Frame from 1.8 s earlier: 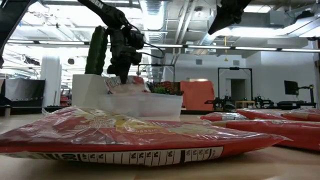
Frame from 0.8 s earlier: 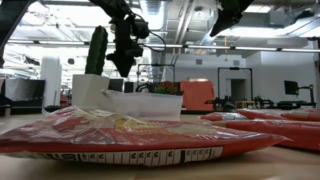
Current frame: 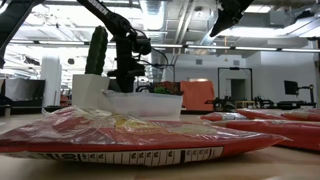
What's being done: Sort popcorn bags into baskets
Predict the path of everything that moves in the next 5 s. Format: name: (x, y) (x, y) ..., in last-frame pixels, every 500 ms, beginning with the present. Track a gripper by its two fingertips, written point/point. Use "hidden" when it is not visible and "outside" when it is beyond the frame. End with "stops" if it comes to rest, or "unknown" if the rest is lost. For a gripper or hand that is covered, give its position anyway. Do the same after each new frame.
red popcorn bag: (225, 118) (225, 118) (225, 118) (225, 118) (225, 118) (225, 118) (225, 118) (218, 118) (210, 118) (201, 118) (196, 119)
red popcorn bag: (307, 116) (307, 116) (307, 116) (307, 116) (307, 116) (307, 116) (307, 116) (310, 116) (312, 116) (315, 117) (315, 117)
robot's left gripper: (127, 96)/(127, 96) (126, 86)/(126, 86) (124, 98)/(124, 98) (127, 92)/(127, 92) (124, 86)/(124, 86) (136, 73)/(136, 73) (173, 70)/(174, 69) (161, 107)/(176, 96) (165, 103)/(179, 89) (157, 109)/(171, 98) (157, 111)/(171, 100)
robot's right gripper: (210, 36)/(210, 36) (210, 36)/(210, 36) (210, 36)/(210, 36) (210, 36)/(210, 36) (210, 36)/(210, 36) (217, 41)/(217, 41) (239, 83)/(239, 83) (242, 104)/(242, 104) (255, 117)/(255, 117) (213, 119)/(213, 119) (224, 86)/(224, 86)

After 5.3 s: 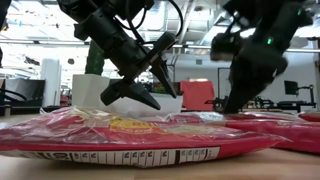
red popcorn bag: (130, 137) (104, 141) (104, 141) (102, 143) (100, 143) stops
red popcorn bag: (193, 119) (159, 120) (159, 120) (155, 119) (149, 117) (154, 103) (171, 71) (177, 50) (144, 70) (142, 89) (145, 98)
red popcorn bag: (263, 118) (243, 118) (243, 118) (247, 119) (250, 119) (252, 119) (256, 120) (260, 120) stops
red popcorn bag: (315, 117) (315, 121) (315, 121) (315, 121) (315, 121) (315, 122) (316, 124) stops
robot's left gripper: (162, 108)/(175, 97) (145, 121)/(158, 113) (148, 121)/(160, 112) (150, 120)/(161, 109) (146, 125)/(157, 112) (152, 118)/(154, 115) (179, 80)/(179, 79) (176, 40)/(176, 39) (140, 68)/(140, 68) (139, 82)/(139, 81) (142, 95)/(142, 95)
robot's right gripper: (225, 115)/(225, 115) (194, 117)/(194, 117) (213, 104)/(213, 105) (207, 123)/(207, 123) (187, 127)/(187, 127) (185, 99)/(185, 99) (212, 38)/(212, 38) (220, 31)/(220, 32) (221, 35)/(221, 35) (222, 36)/(222, 36) (224, 38)/(224, 38)

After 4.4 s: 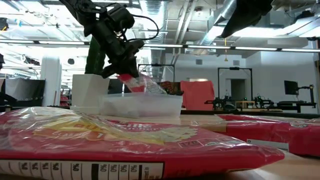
red popcorn bag: (142, 87) (144, 96) (147, 104) (148, 109) stops
red popcorn bag: (260, 120) (260, 120) (260, 120) (258, 120) (254, 120) (211, 120) (179, 120) (162, 121) (148, 121) stops
robot's left gripper: (138, 82)/(138, 82) (140, 93)/(141, 93) (137, 92)/(142, 89) (152, 65)/(158, 55) (140, 73)/(149, 60) (117, 110)/(129, 97) (117, 108)/(132, 93) (118, 108)/(132, 92) (111, 113)/(126, 99) (120, 112)/(132, 98) (115, 117)/(126, 103)
robot's right gripper: (222, 36)/(222, 36) (224, 37)/(224, 38) (225, 39)/(225, 39) (262, 82)/(262, 82) (282, 122)/(282, 122) (227, 122)/(228, 122) (210, 87)/(210, 87) (208, 119)/(208, 119) (198, 133)/(198, 132) stops

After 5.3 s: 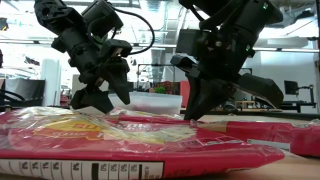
red popcorn bag: (149, 120) (150, 121) (150, 121) (149, 121) (144, 120) (144, 120) (143, 120) (142, 120) (141, 116) (156, 78) (166, 33)
robot's left gripper: (117, 116)/(127, 103) (115, 116)/(125, 102) (118, 125)/(128, 111) (119, 129)/(129, 114) (122, 127)/(132, 112) (121, 127)/(131, 111) (121, 128)/(132, 112) (122, 128)/(132, 113) (128, 120)/(129, 119) (147, 97)/(147, 97) (168, 22)/(168, 22)
robot's right gripper: (199, 133)/(198, 133) (174, 93)/(174, 93) (176, 95)/(176, 95) (185, 105)/(184, 105) (178, 123)/(178, 123) (162, 97)/(162, 97) (183, 115)/(183, 114) (167, 128)/(166, 128) (172, 100)/(172, 99) (202, 34)/(201, 34) (236, 13)/(236, 13)

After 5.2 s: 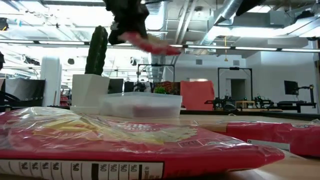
red popcorn bag: (98, 145) (98, 145) (98, 145) (98, 145) (98, 145) (98, 145) (98, 145) (85, 145) stops
red popcorn bag: (150, 44) (136, 81) (139, 95) (145, 106) stops
red popcorn bag: (273, 137) (273, 137) (273, 137) (273, 137) (273, 137) (273, 137) (273, 137) (225, 126) (208, 122) (207, 121) (201, 120)
robot's left gripper: (149, 41)/(149, 40) (132, 80)/(132, 80) (128, 85)/(130, 83) (137, 73)/(142, 68) (155, 45)/(159, 33) (154, 48)/(159, 25) (139, 89)/(152, 66) (145, 95)/(161, 74) (147, 96)/(164, 79) (160, 129)/(178, 113) (168, 131)/(184, 115)
robot's right gripper: (237, 14)/(237, 14) (237, 23)/(236, 23) (229, 29)/(229, 29) (227, 34)/(227, 34) (265, 72)/(264, 73) (295, 86)/(295, 86) outside (201, 120)/(201, 121) (213, 89)/(213, 89) (228, 124)/(228, 124) (204, 123)/(204, 123)

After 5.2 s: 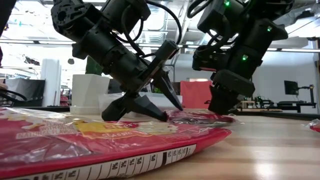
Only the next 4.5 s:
red popcorn bag: (201, 119) (210, 104) (172, 71) (148, 65) (143, 86) (144, 94) (150, 102) stops
red popcorn bag: (317, 125) (317, 125) (317, 125) (317, 125) (317, 125) (317, 125) (317, 125) (317, 125) (285, 129) (208, 124)
robot's left gripper: (170, 129)/(180, 119) (185, 103)/(185, 102) (161, 39)/(161, 39) (136, 60)/(136, 60) (137, 82)/(138, 82) (140, 83)/(142, 81) (155, 52)/(160, 40) (189, 43)/(197, 21) (158, 96)/(171, 80) (138, 115)/(154, 101)
robot's right gripper: (203, 123)/(203, 123) (222, 80)/(222, 80) (238, 33)/(239, 33) (240, 41)/(240, 41) (241, 45)/(241, 45) (241, 45)/(241, 45) (276, 63)/(276, 64) outside outside (205, 93)/(205, 93)

